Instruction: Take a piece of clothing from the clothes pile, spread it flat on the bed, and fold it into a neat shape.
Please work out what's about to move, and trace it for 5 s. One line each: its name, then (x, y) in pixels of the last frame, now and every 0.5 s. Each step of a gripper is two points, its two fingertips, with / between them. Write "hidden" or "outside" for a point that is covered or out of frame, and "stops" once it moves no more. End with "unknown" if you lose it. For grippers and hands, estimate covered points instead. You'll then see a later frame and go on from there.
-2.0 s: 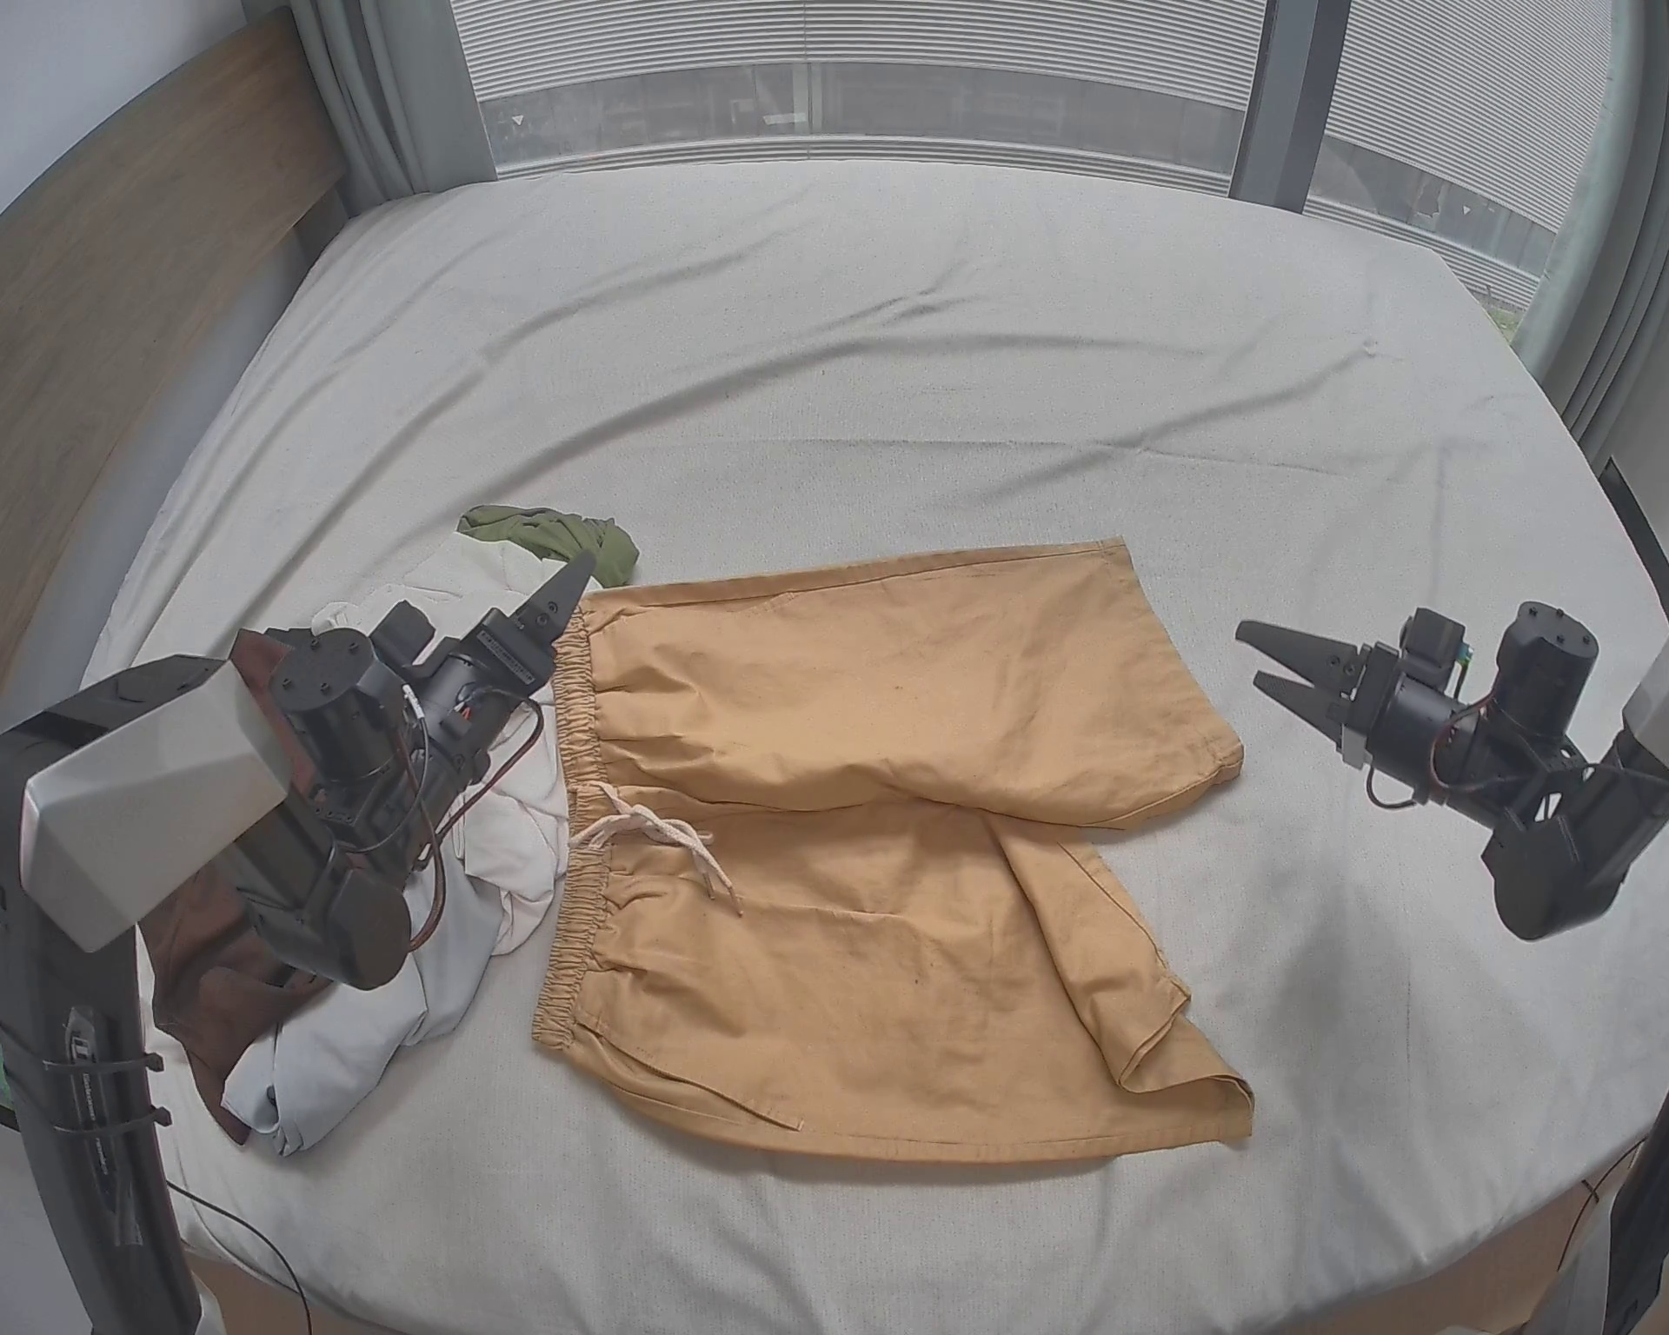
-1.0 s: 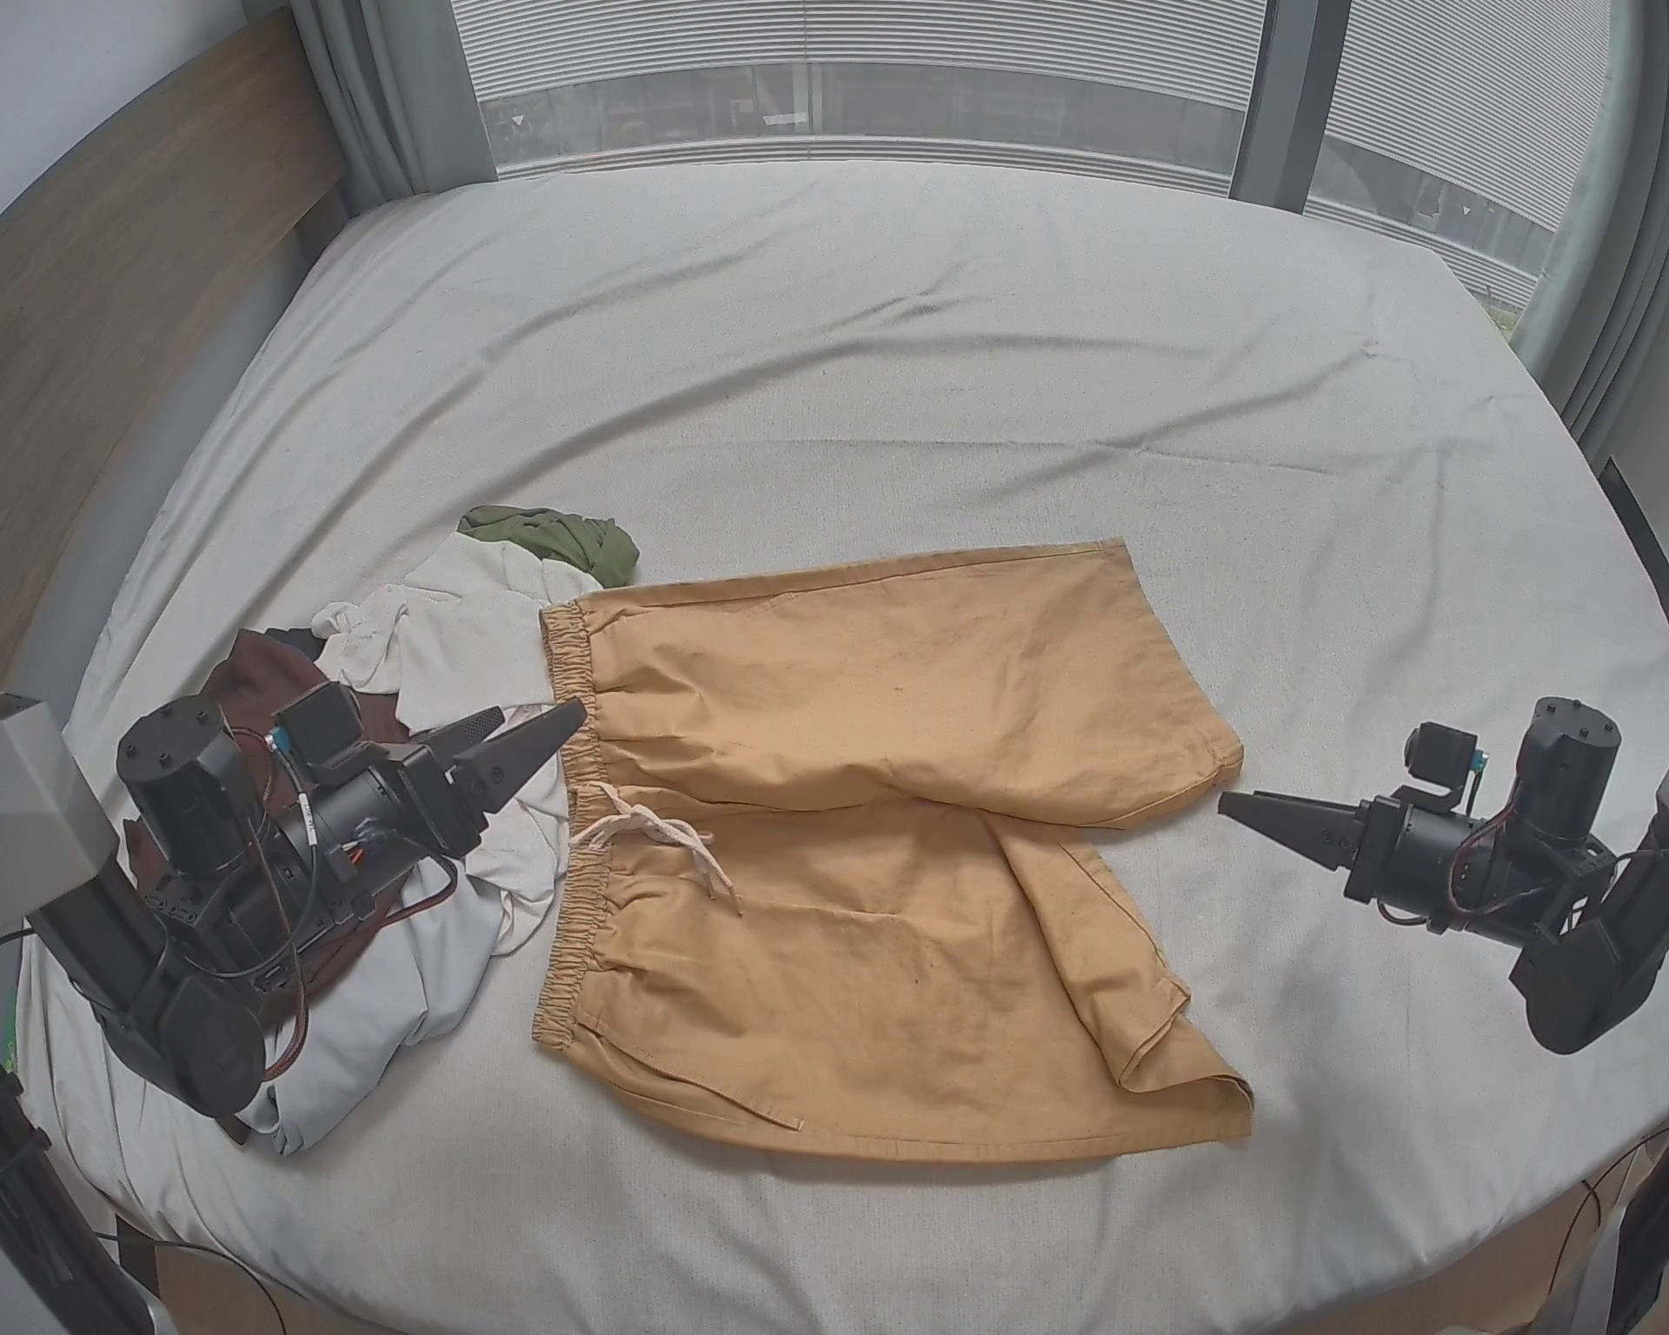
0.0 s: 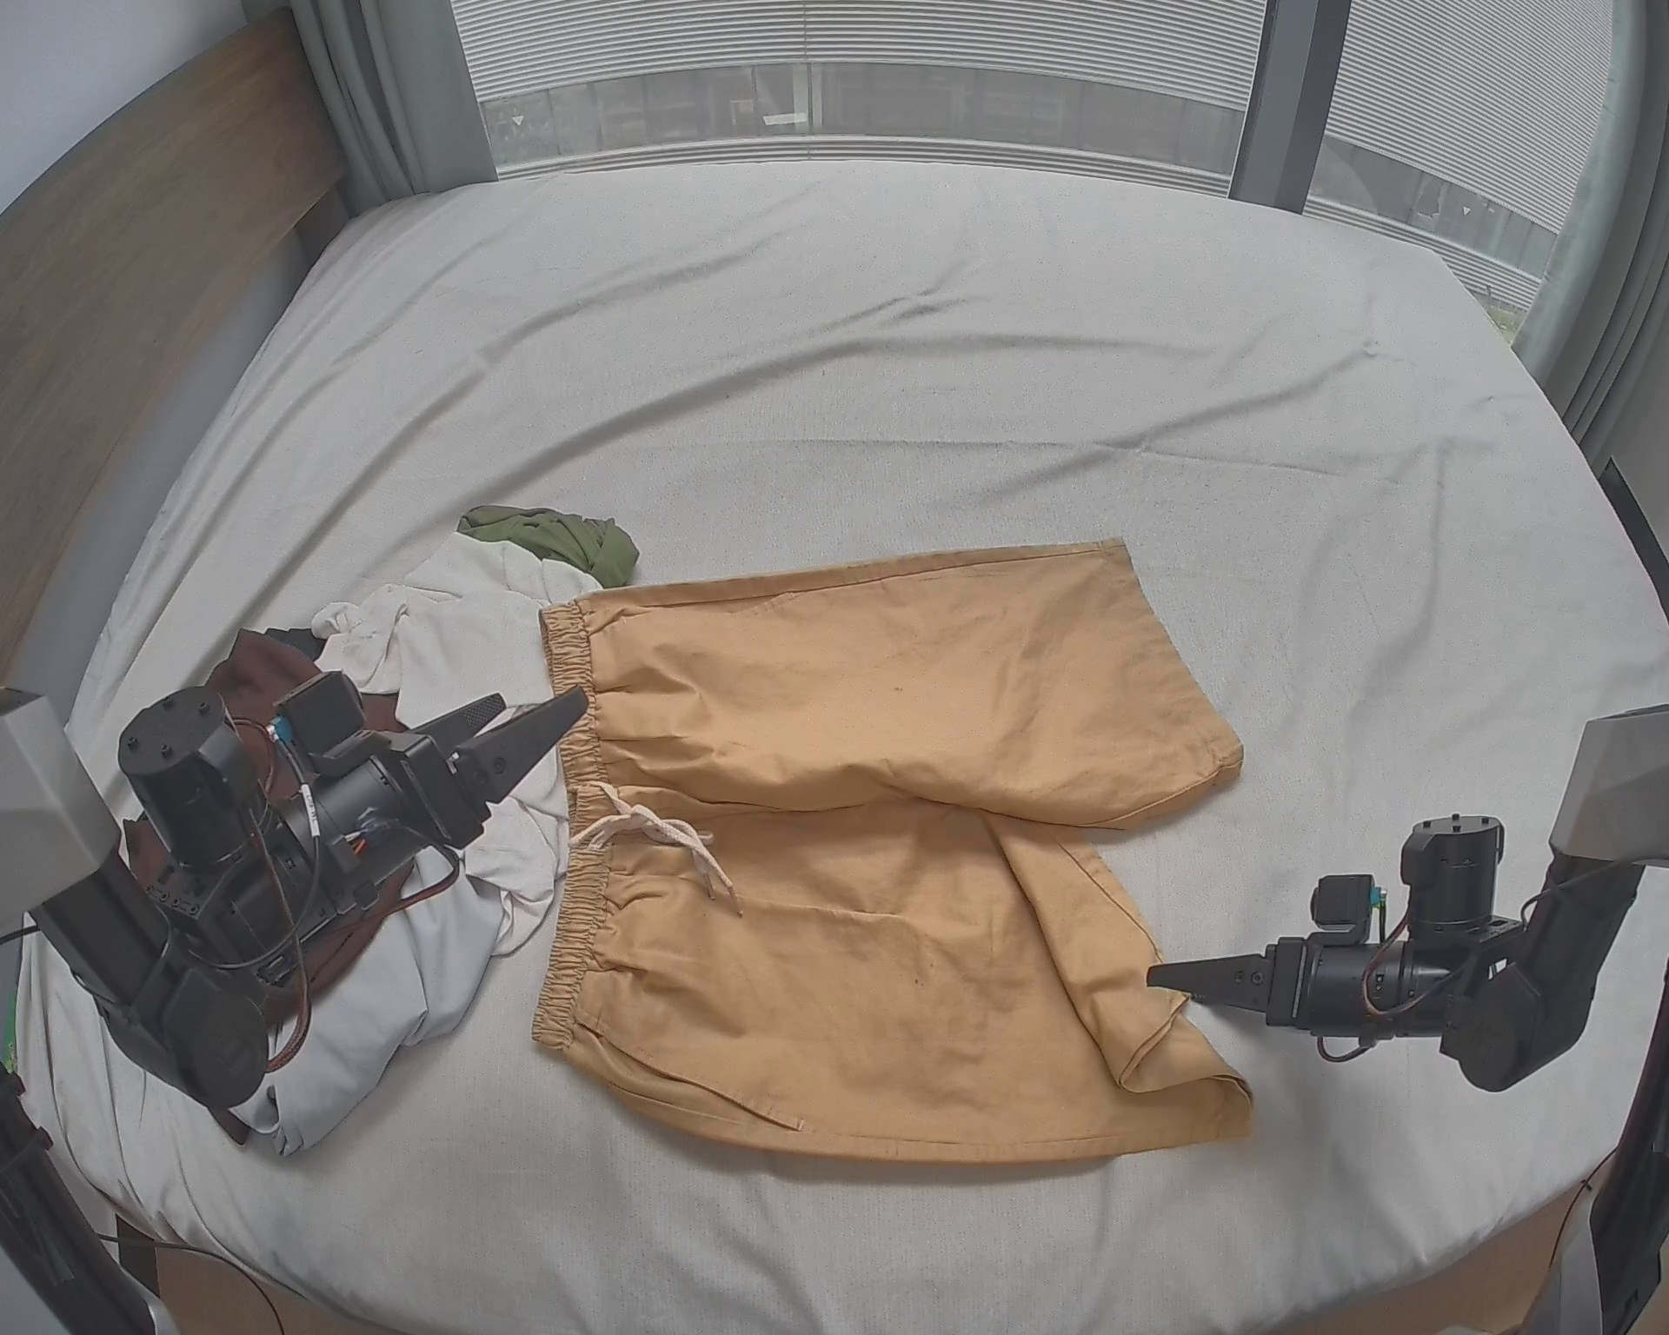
robot's left gripper: (498, 698)/(576, 696) (497, 697)/(576, 695) (497, 691)/(575, 689) (496, 684)/(575, 682) (497, 688)/(576, 685) (506, 712)/(585, 712) (520, 842)/(597, 856) (514, 968)/(593, 996) (517, 1040)/(597, 1065) (538, 1039)/(618, 1062) (576, 1028)/(581, 1030)
robot's right gripper: (1150, 972)/(1194, 986) (1127, 997)/(1173, 1008) (1125, 971)/(1169, 981) (1142, 943)/(1172, 951) (1207, 874)/(1210, 875) (1248, 815)/(1250, 816) (1232, 780)/(1276, 794) (1243, 713)/(1299, 730) (1235, 710)/(1292, 725) (1231, 711)/(1287, 725) (1225, 729)/(1282, 741)

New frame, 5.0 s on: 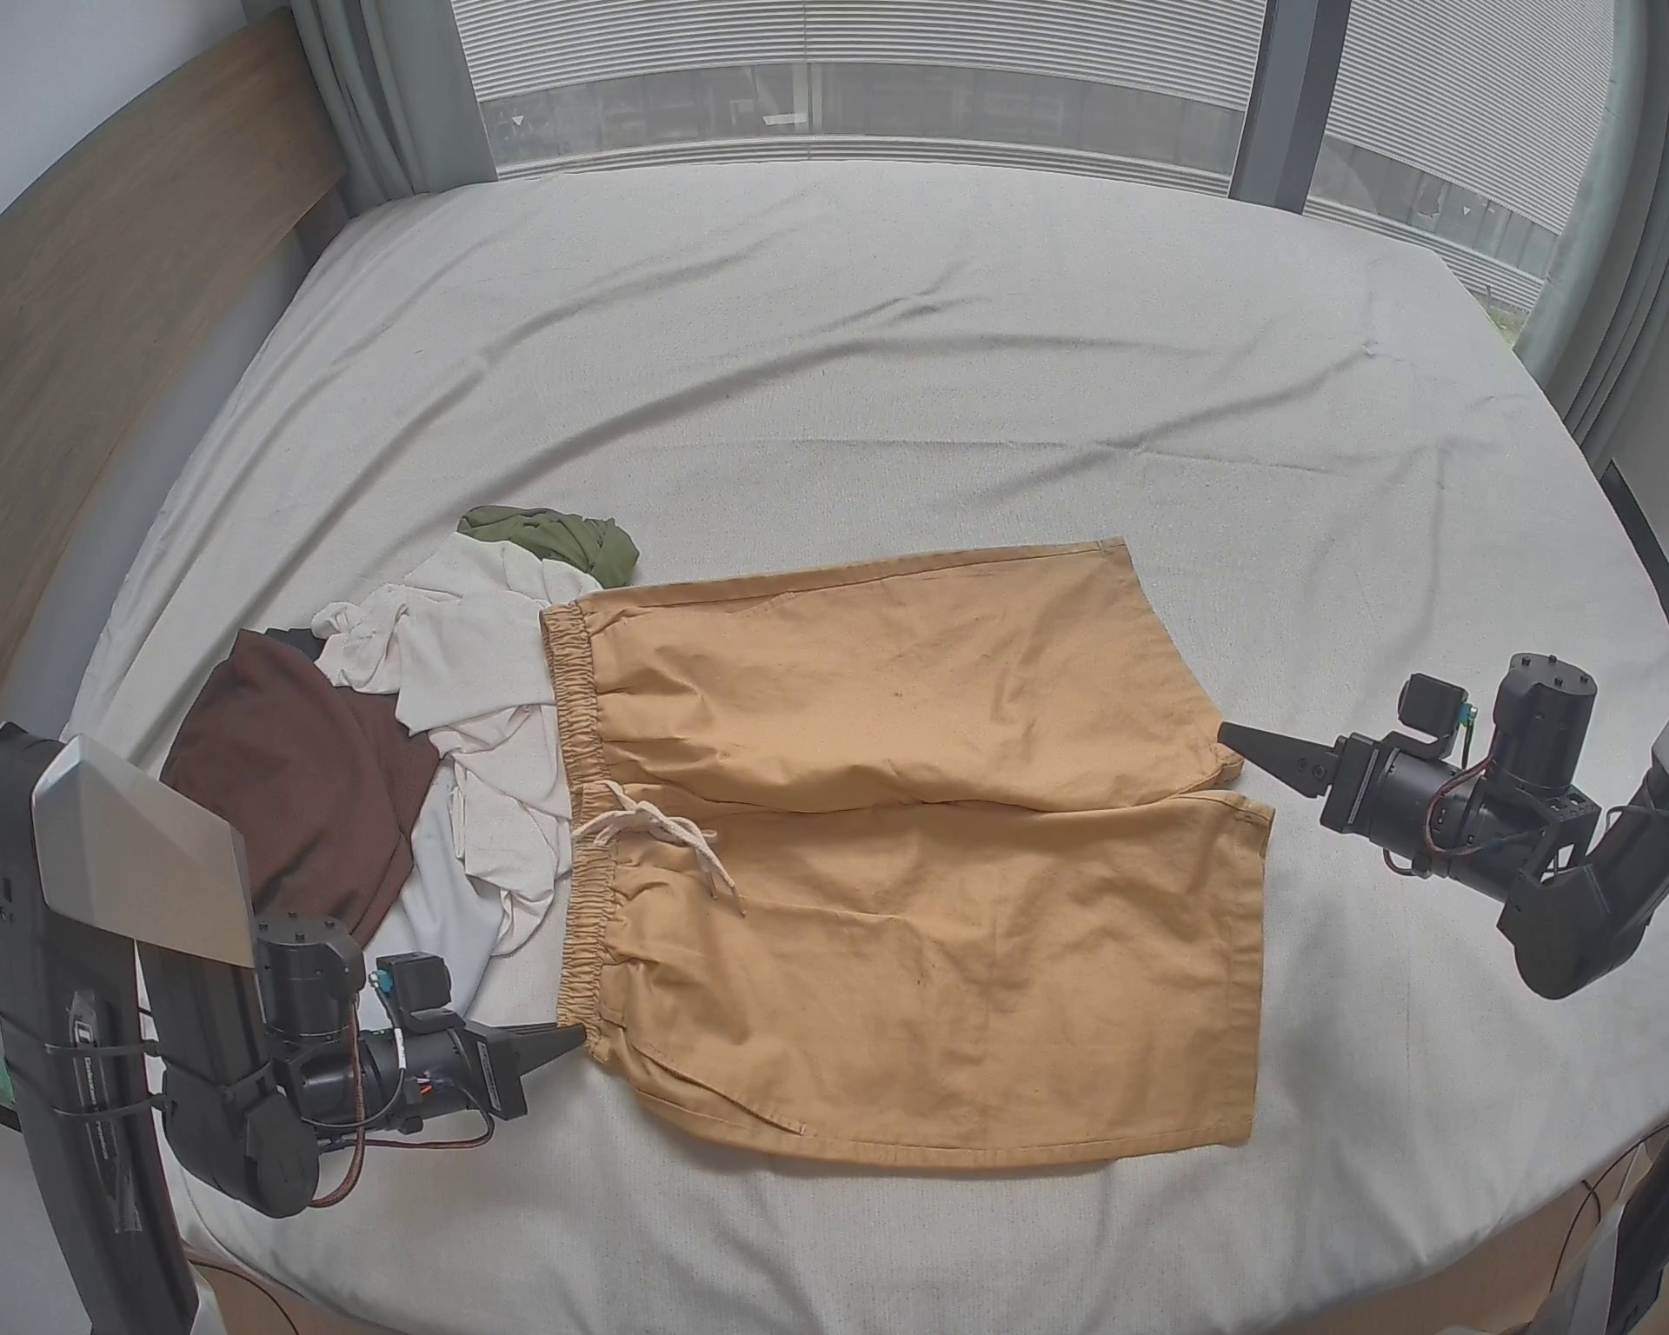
tan drawstring shorts: (905, 858) (905, 855) (905, 855) (905, 857) (905, 858) (905, 862) (910, 888) (913, 902) (909, 871) (908, 821) (919, 776)
robot's left gripper: (576, 1028)/(581, 1030) (553, 997)/(559, 998) (564, 1004)/(570, 1006) (564, 1017)/(570, 1018) (564, 1015)/(570, 1017) (562, 1018)/(568, 1019) (546, 1104)/(551, 1106) (529, 1118)/(534, 1121) (575, 1009)/(580, 1010) (574, 890)/(578, 890) (573, 804)/(577, 803)
robot's right gripper: (1225, 729)/(1282, 741) (1206, 900)/(1273, 886) (1208, 1069)/(1279, 1041) (1193, 1136)/(1264, 1108) (1188, 1131)/(1237, 1111) (1208, 1125)/(1212, 1123) (1213, 1163)/(1218, 1160) (1217, 1154)/(1222, 1151) (1225, 1011)/(1229, 1009) (1236, 875)/(1240, 874) (1266, 738)/(1269, 738)

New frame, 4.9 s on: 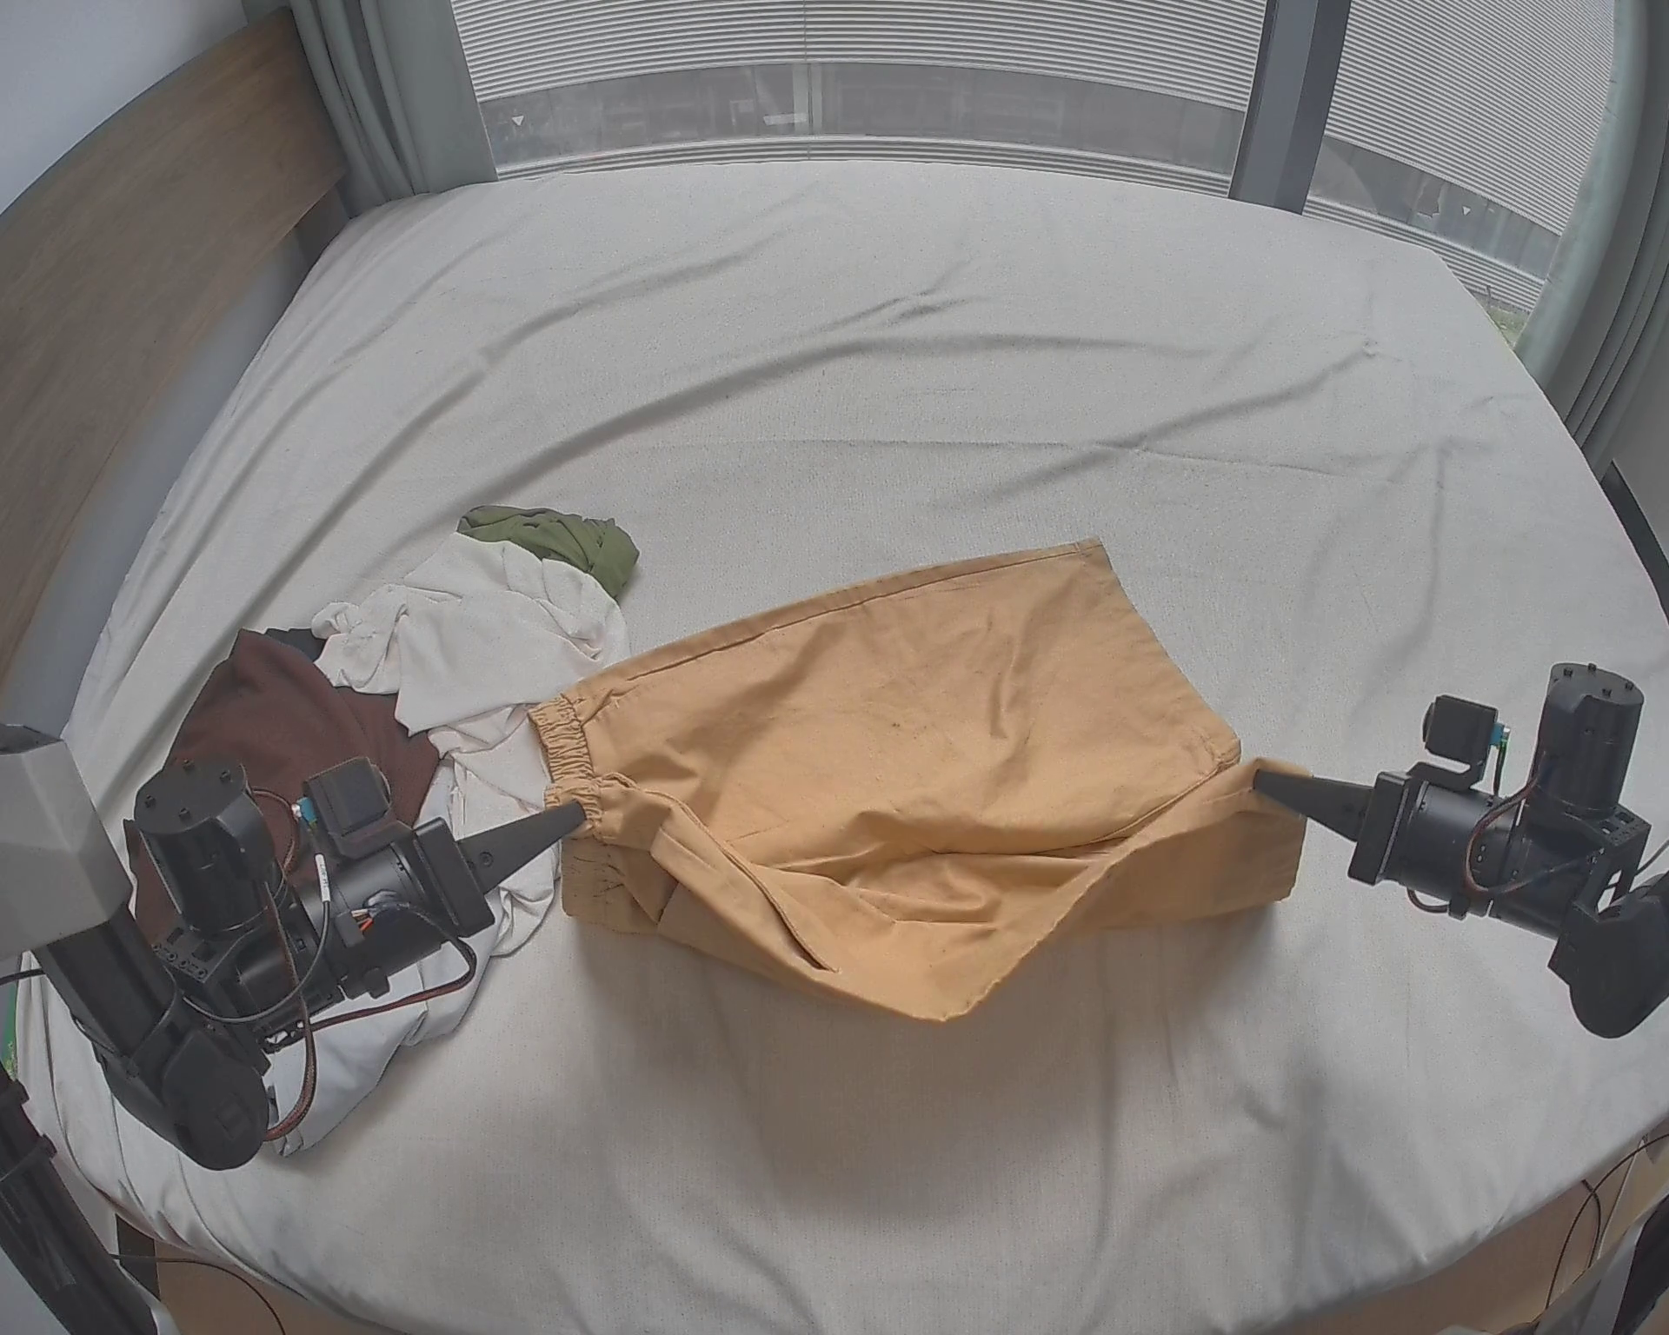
tan drawstring shorts: (918, 780) (922, 763) (922, 750) (921, 736) (913, 724) (902, 713) (894, 708) (894, 711) (889, 720) stops
robot's left gripper: (572, 810)/(577, 808) (560, 794)/(565, 792) (555, 770)/(559, 768) (547, 747)/(551, 744) (542, 724)/(547, 721) (528, 709)/(533, 705) (523, 703)/(528, 700) (525, 707)/(530, 704) (490, 706)/(548, 664) (483, 682)/(551, 623) (510, 698)/(603, 685)
robot's right gripper: (1264, 760)/(1267, 760) (1248, 693)/(1252, 693) (1227, 597)/(1230, 598) (1201, 545)/(1204, 546) (1174, 514)/(1177, 515) (1152, 511)/(1156, 512) (1141, 514)/(1144, 515) (1147, 523)/(1150, 524) (1126, 498)/(1180, 513) (1121, 533)/(1191, 554) (1159, 721)/(1235, 741)

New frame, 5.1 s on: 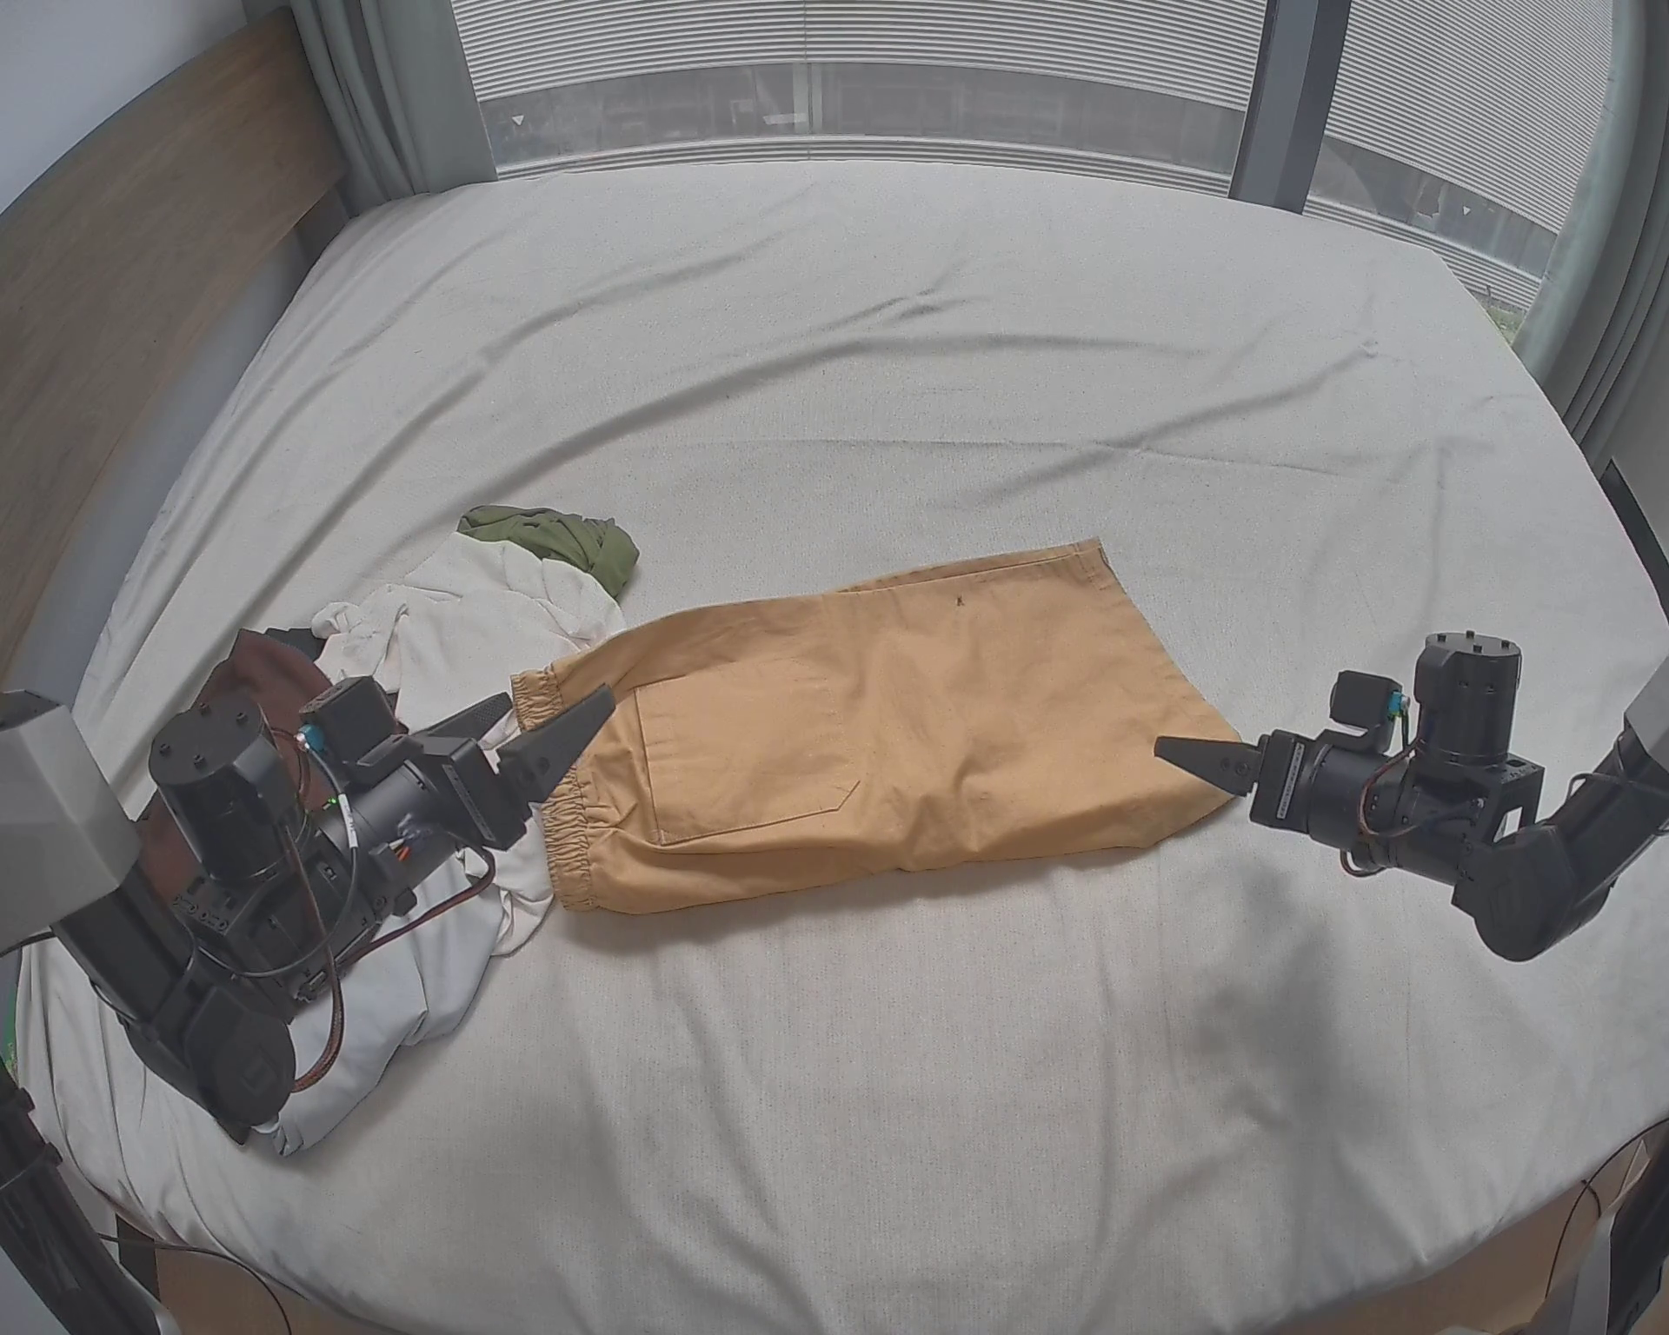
tan drawstring shorts: (881, 730) (881, 730) (881, 730) (881, 730) (881, 727) (902, 760) (923, 793) (946, 835) (970, 884) (975, 894) (978, 897)
robot's left gripper: (507, 699)/(608, 702) (500, 706)/(612, 735) (497, 705)/(608, 733) (495, 705)/(606, 732) (495, 705)/(606, 732) (496, 707)/(607, 735) (497, 713)/(608, 741) (500, 719)/(611, 748) (502, 728)/(613, 757) (503, 729)/(614, 758) (512, 756)/(620, 785)
robot's right gripper: (1165, 743)/(1242, 761) (1153, 801)/(1234, 820) (1112, 778)/(1194, 802) (1055, 755)/(1138, 784) (1064, 760)/(1119, 779) (1096, 800)/(1102, 802) (1127, 853)/(1134, 854) (1170, 962)/(1177, 962) (1182, 998)/(1189, 997) (1147, 1034)/(1240, 1025) (1096, 1162)/(1198, 1116)

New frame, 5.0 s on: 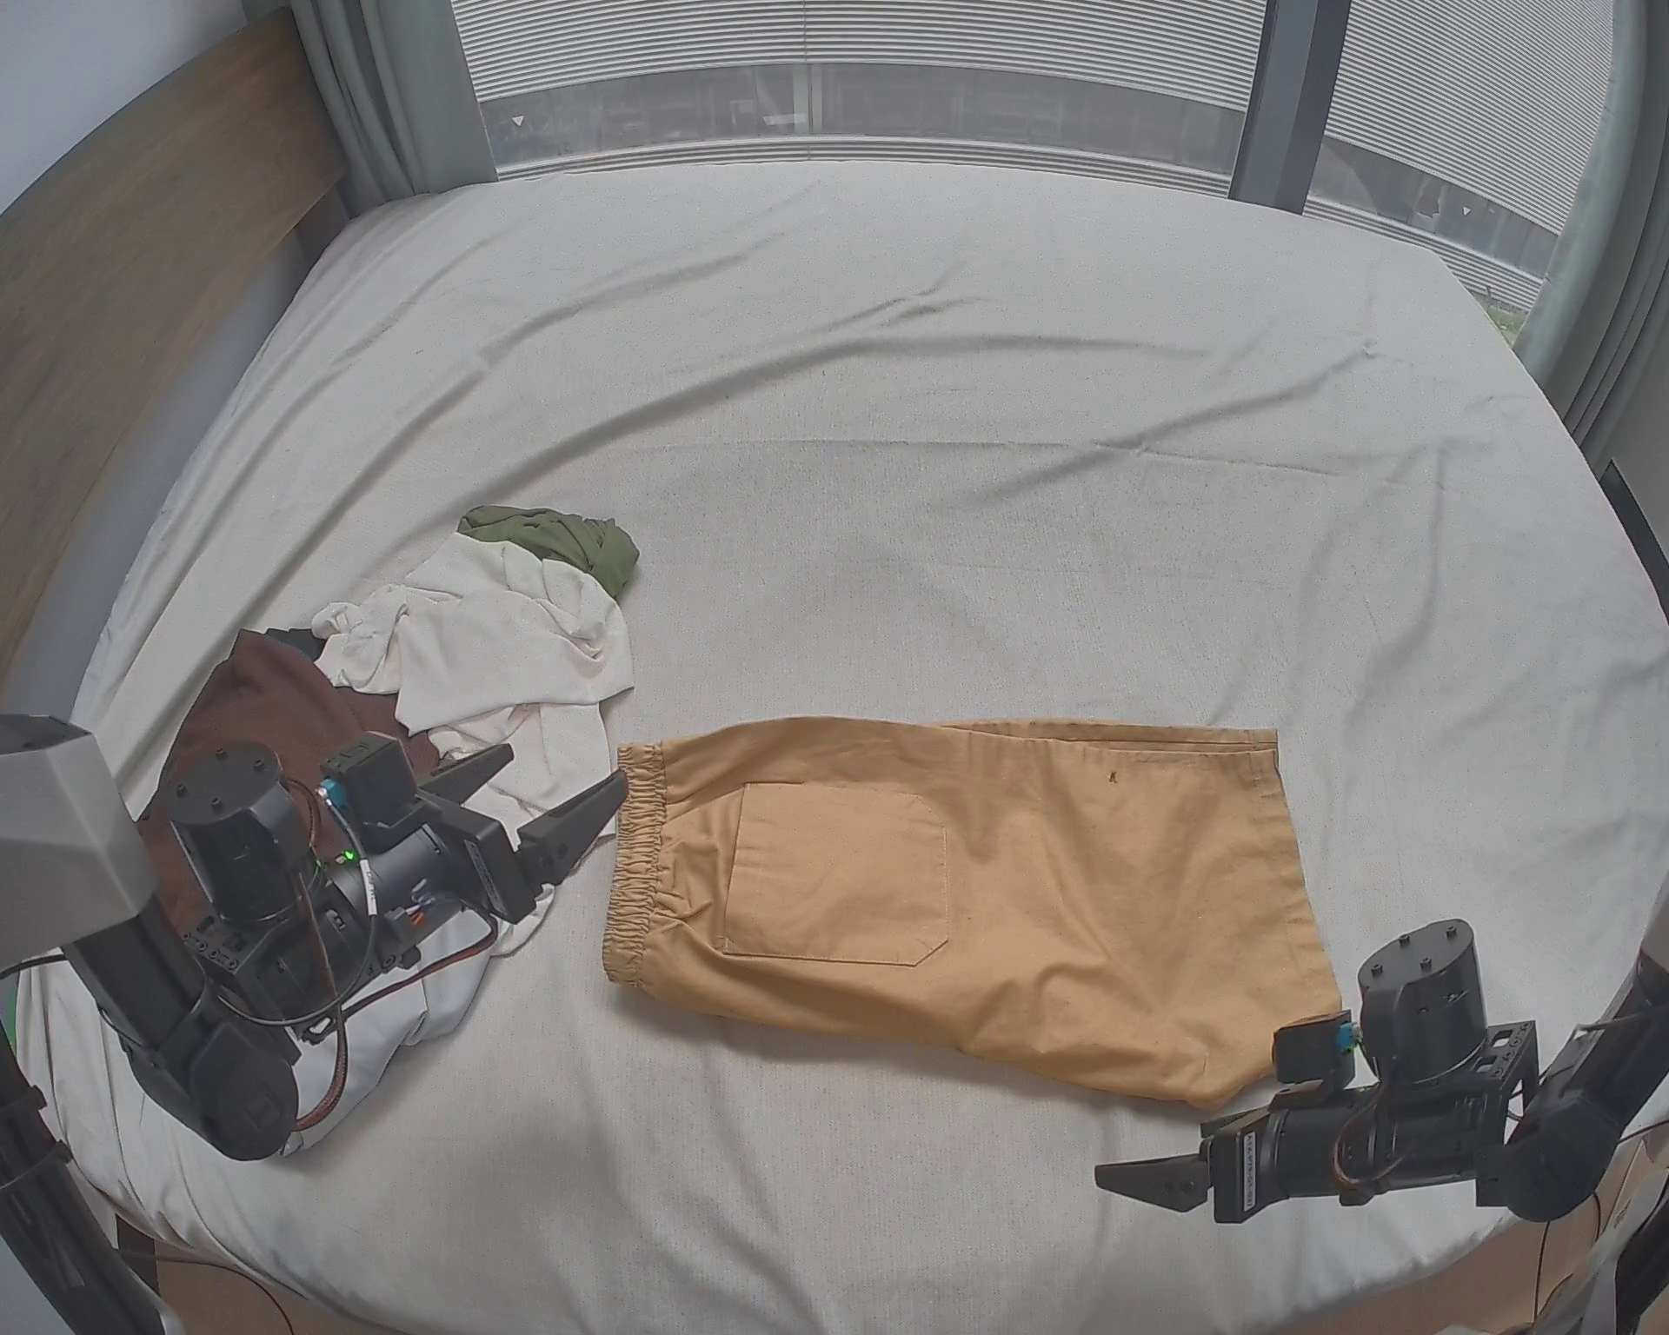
tan drawstring shorts: (978, 897) (978, 897) (978, 897) (978, 897) (979, 896) (980, 895) (982, 893) (967, 897) (927, 910) (887, 923) (887, 928)
robot's left gripper: (512, 756)/(620, 785) (560, 815)/(653, 806) (594, 894)/(687, 885) (616, 950)/(706, 939) (659, 941)/(739, 908) (663, 882)/(730, 827) (675, 877)/(713, 846) (657, 875)/(668, 866) (573, 892)/(584, 884) (540, 895)/(551, 888) (609, 877)/(621, 870)
robot's right gripper: (1096, 1162)/(1198, 1116) (1030, 968)/(1135, 930) (1057, 897)/(1154, 872) (1065, 897)/(1161, 874) (1059, 905)/(1156, 880) (1056, 918)/(1153, 891) (1054, 920)/(1152, 893) (1060, 921)/(1158, 895) (1054, 907)/(1150, 881) (1040, 926)/(1136, 897) (1025, 895)/(1120, 862)

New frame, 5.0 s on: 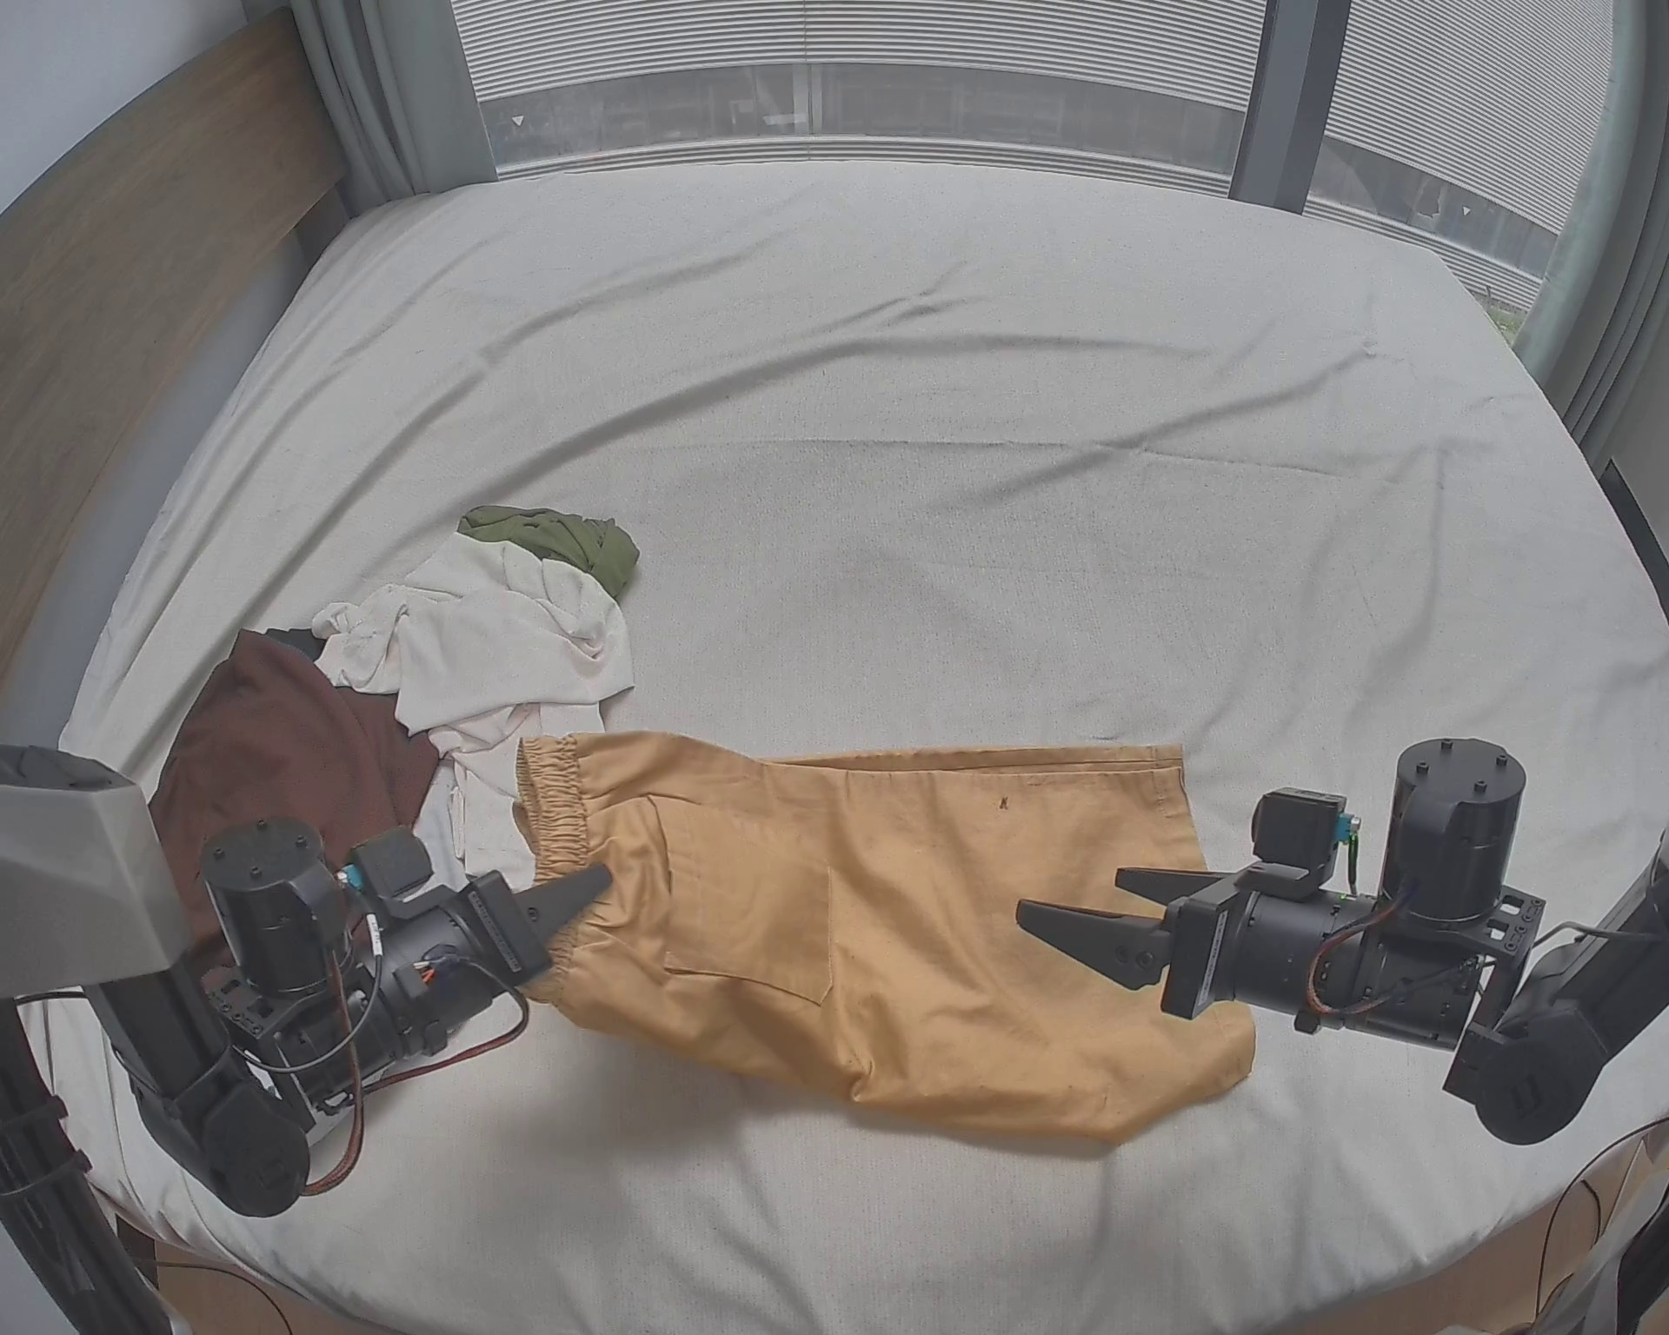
tan drawstring shorts: (887, 928) (952, 913) (1020, 926) (1035, 928) (1043, 941) stops
robot's left gripper: (609, 877)/(621, 870) (775, 826)/(788, 822) (921, 864)/(937, 862) (1008, 882)/(1023, 879) (1058, 916)/(1074, 914) (1029, 911)/(1131, 897) (875, 882)/(978, 868) (696, 816)/(794, 825) (659, 910)/(765, 959) (661, 938)/(765, 985) (663, 942)/(767, 990)
robot's right gripper: (1025, 895)/(1120, 862) (1029, 836)/(1120, 810) (1047, 744)/(1131, 727) (1054, 703)/(1136, 692) (1050, 702)/(1132, 691) (1052, 707)/(1135, 695) (1047, 754)/(1131, 737) (1054, 860)/(1143, 835) (1147, 974)/(1240, 941) (1172, 995)/(1264, 968) (1153, 1025)/(1241, 1002)

